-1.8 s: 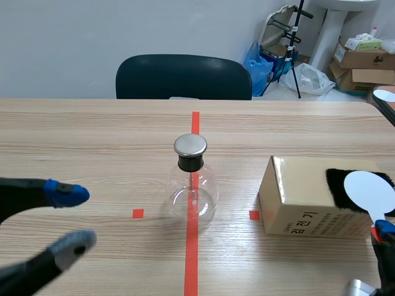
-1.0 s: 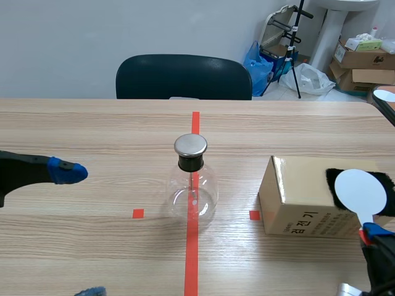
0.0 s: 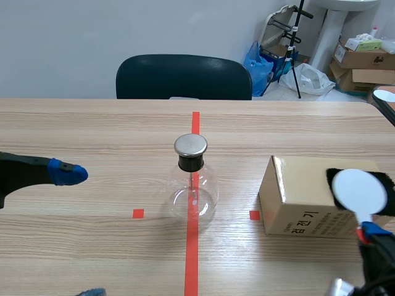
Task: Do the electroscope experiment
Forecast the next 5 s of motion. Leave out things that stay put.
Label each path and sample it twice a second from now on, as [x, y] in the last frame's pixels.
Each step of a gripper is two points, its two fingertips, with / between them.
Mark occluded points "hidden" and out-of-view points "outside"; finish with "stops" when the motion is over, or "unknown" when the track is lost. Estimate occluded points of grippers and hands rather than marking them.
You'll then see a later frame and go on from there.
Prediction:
white round paddle: [360, 197] [374, 199] [370, 202] [362, 202] [371, 203] [380, 204] [390, 206] [391, 207] [391, 207] [376, 205] [358, 194]
robot's right gripper: [368, 233]/[368, 233] [374, 235]/[374, 234] [376, 240]/[376, 239] [362, 239]/[363, 238] [389, 244]/[390, 243] [352, 240]/[352, 239] [385, 244]/[386, 243] [361, 242]/[361, 242] [382, 245]/[383, 244] [366, 244]/[367, 243] [368, 241]/[368, 240]

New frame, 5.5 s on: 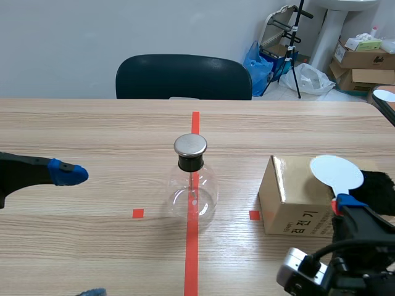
white round paddle: [337, 176] [304, 141] [276, 131] [269, 131] [261, 132] stops
robot's left gripper: [85, 180]/[100, 284] [87, 185]/[103, 285] [126, 243]/[126, 243] [156, 212]/[156, 212] [163, 199]/[163, 199] stops
robot's right gripper: [340, 204]/[340, 204] [305, 170]/[306, 170] [277, 158]/[277, 157] [252, 154]/[253, 153] [251, 159]/[251, 159] [261, 158]/[261, 157] stops

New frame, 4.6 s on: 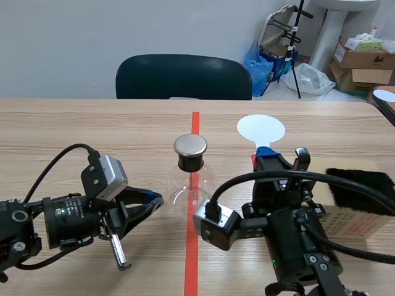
white round paddle: [261, 133] [261, 133] [261, 133] [261, 133] [257, 133] [224, 136] [194, 144] [192, 144] [200, 141] [214, 137] [266, 130]
robot's right gripper: [261, 158]/[261, 157] [261, 158]/[261, 157] [261, 158]/[261, 157] [261, 158]/[261, 157] [260, 158]/[261, 157] [228, 162]/[228, 161] [205, 171]/[205, 170] [203, 172]/[203, 171] [203, 172]/[203, 171] [214, 167]/[214, 166] [267, 153]/[267, 152]

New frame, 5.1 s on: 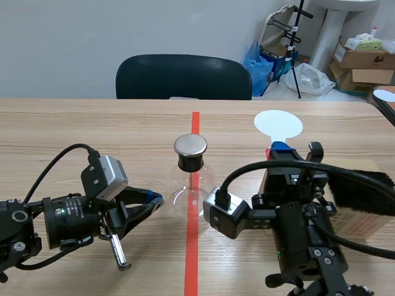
white round paddle: [278, 128] [265, 130] [240, 131] [201, 141] [190, 144] [201, 141] [217, 136] [259, 130] [288, 128] [291, 128] [291, 128]
robot's right gripper: [275, 153]/[275, 152] [286, 152]/[287, 152] [244, 157]/[244, 156] [204, 171]/[204, 170] [202, 172]/[202, 171] [202, 172]/[202, 171] [210, 168]/[210, 167] [261, 154]/[261, 153] [287, 152]/[287, 152] stops

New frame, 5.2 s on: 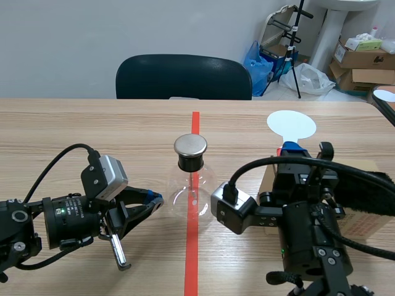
white round paddle: [291, 128] [291, 128] [291, 128] [291, 128] [291, 128] [288, 128] [260, 131] [211, 137] [196, 141] stops
robot's right gripper: [287, 152]/[287, 152] [287, 152]/[287, 152] [287, 152]/[287, 152] [287, 152]/[287, 152] [287, 152]/[287, 152] [287, 152]/[287, 152] [262, 154]/[262, 153] [214, 166]/[214, 165] [206, 168]/[206, 168] stops

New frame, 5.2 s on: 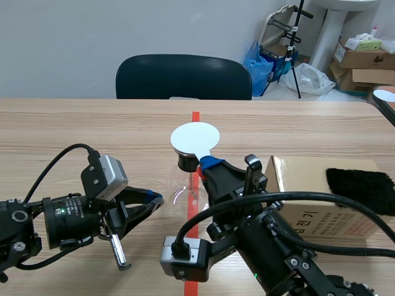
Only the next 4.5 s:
white round paddle: [196, 141] [196, 141] [196, 141] [196, 141] [196, 141] [197, 141] [208, 138] [258, 128] [278, 127] [256, 128]
robot's right gripper: [206, 168]/[206, 168] [206, 168]/[206, 168] [206, 168]/[206, 168] [206, 168]/[206, 168] [206, 168]/[206, 168] [206, 168]/[206, 168] [213, 165]/[213, 165] [261, 152]/[262, 152] [280, 151]/[280, 150] [246, 155]/[246, 154]

